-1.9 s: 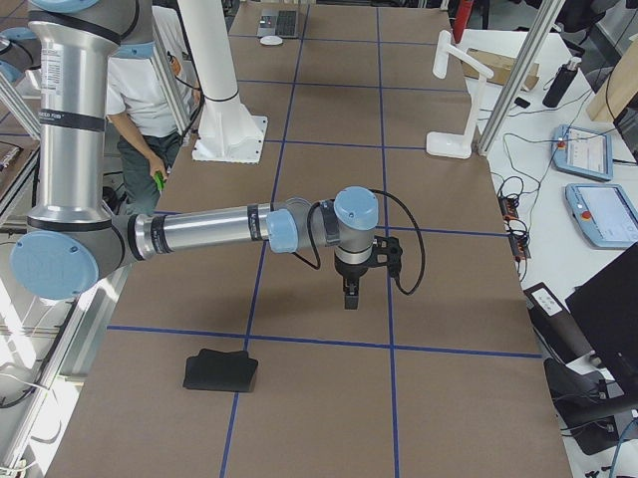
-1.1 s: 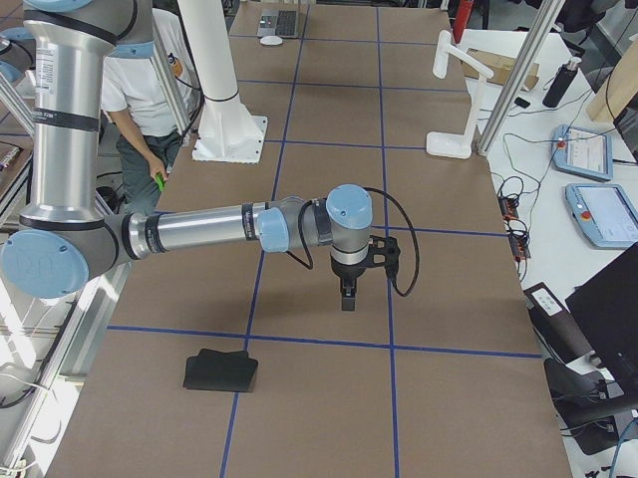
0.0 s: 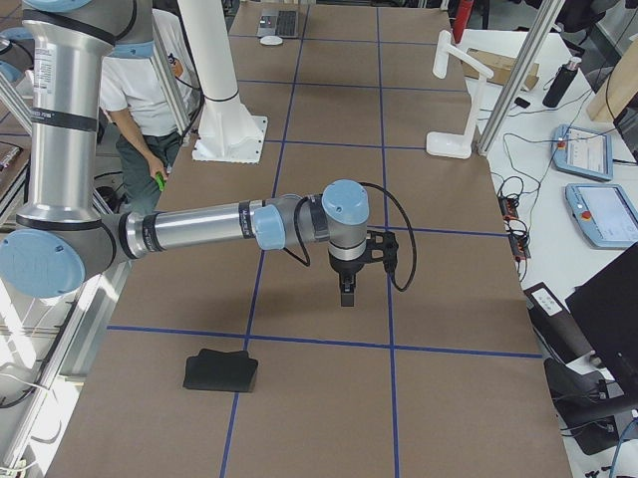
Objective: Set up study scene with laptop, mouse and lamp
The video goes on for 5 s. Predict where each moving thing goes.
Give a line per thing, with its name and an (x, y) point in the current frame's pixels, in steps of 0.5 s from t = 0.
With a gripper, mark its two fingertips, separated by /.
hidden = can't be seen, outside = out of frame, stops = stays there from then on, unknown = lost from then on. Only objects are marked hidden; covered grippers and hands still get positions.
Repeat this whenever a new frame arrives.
robot's right gripper: (348, 270)/(349, 303) (347, 270)/(347, 303) (346, 266)/(346, 299) (345, 260)/(345, 293) (342, 261)/(343, 294) (339, 258)/(341, 291) (335, 252)/(337, 284) (332, 246)/(335, 278) stops

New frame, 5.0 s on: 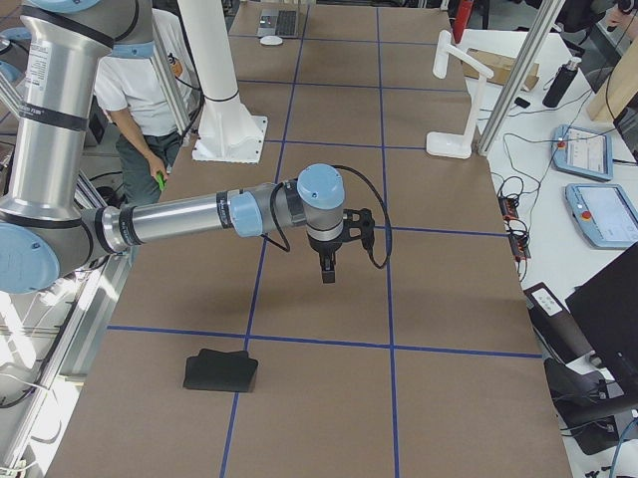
grey laptop: (282, 20) (294, 18) (306, 16) (325, 18) (350, 24) (362, 41) (358, 76) (354, 110) (365, 122) (371, 127) (373, 127)
robot's left gripper: outside outside outside outside outside outside (366, 30)/(368, 30) (375, 65)/(376, 65) (392, 89)/(394, 89) (397, 95)/(399, 95) (398, 97)/(400, 97)
robot's right gripper: (328, 246)/(330, 278) (327, 247)/(329, 279) (327, 246)/(328, 279) (329, 246)/(330, 278) (329, 247)/(330, 279) (328, 248)/(330, 280) (329, 253)/(329, 285) (329, 255)/(329, 288) stops

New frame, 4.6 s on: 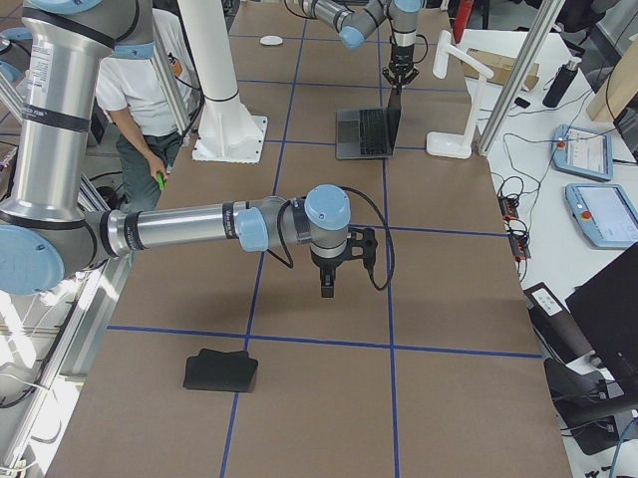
robot's left gripper: (397, 95)/(399, 95) (398, 97)/(400, 97) (397, 88)/(410, 88) (373, 59)/(395, 59) (351, 37)/(367, 42) (346, 28)/(355, 36) (347, 20)/(354, 27) (345, 13)/(352, 20) stops
robot's right gripper: (329, 258)/(328, 291) (329, 259)/(329, 292) (330, 261)/(330, 294) (329, 259)/(329, 292) (312, 275)/(315, 308) (281, 321)/(296, 352) (254, 338)/(274, 366) (251, 347)/(269, 372) (249, 352)/(265, 377) (238, 355)/(253, 380) (232, 355)/(247, 379)

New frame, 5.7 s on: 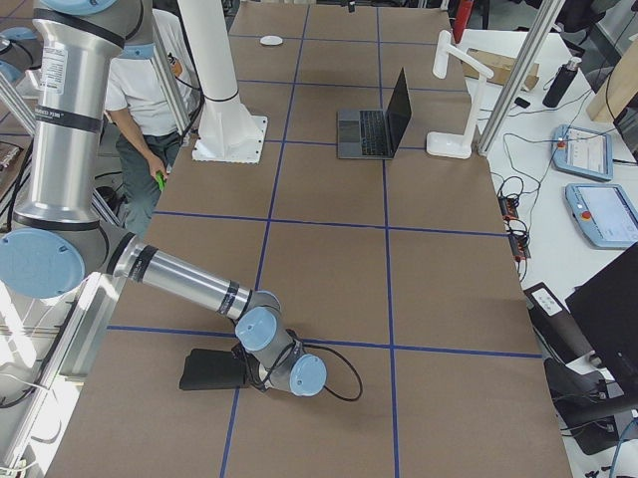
black mouse pad: (216, 369) (244, 340) (271, 310) (302, 274) (335, 233) (347, 213) (356, 197) (359, 190) stops
robot's right gripper: (233, 355)/(242, 369) (240, 354)/(241, 354) (264, 306)/(265, 306) (319, 249)/(319, 250) (344, 202)/(344, 202) (360, 184)/(360, 184) (372, 171)/(371, 172) (380, 163)/(379, 167) (392, 149)/(389, 165) (400, 150)/(396, 167) (393, 172)/(386, 193)

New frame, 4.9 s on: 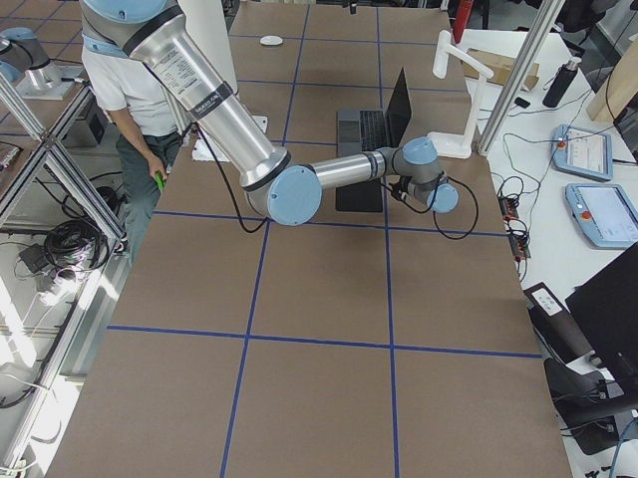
robot's left gripper: (345, 10)/(353, 16) (342, 10)/(345, 19) (338, 10)/(337, 20) (333, 15)/(329, 24) (319, 17)/(316, 25) (301, 15)/(301, 22) (290, 18)/(291, 25) (286, 28)/(286, 36) (279, 33)/(280, 41) (276, 33)/(276, 42) (274, 36)/(274, 44)
robot's right gripper: (397, 163)/(391, 183) (381, 193)/(375, 215) (375, 225)/(373, 251) (374, 258)/(380, 285) (382, 266)/(393, 296) stops

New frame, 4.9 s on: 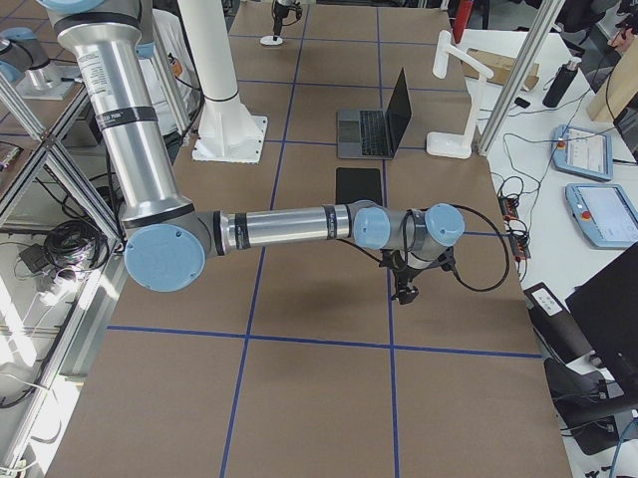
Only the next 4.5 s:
white computer mouse: (271, 41) (271, 41) (271, 41) (271, 41) (269, 42) (278, 54) (292, 69) (309, 93) (330, 125) (351, 156)
robot's left gripper: (275, 35)/(275, 43) (273, 39)/(272, 48) (272, 39)/(272, 46) (271, 39)/(271, 44) (271, 41)/(271, 45) (270, 48)/(270, 51) (283, 65)/(284, 68) (313, 88)/(314, 93) (340, 125)/(341, 133) (353, 153)/(355, 163)

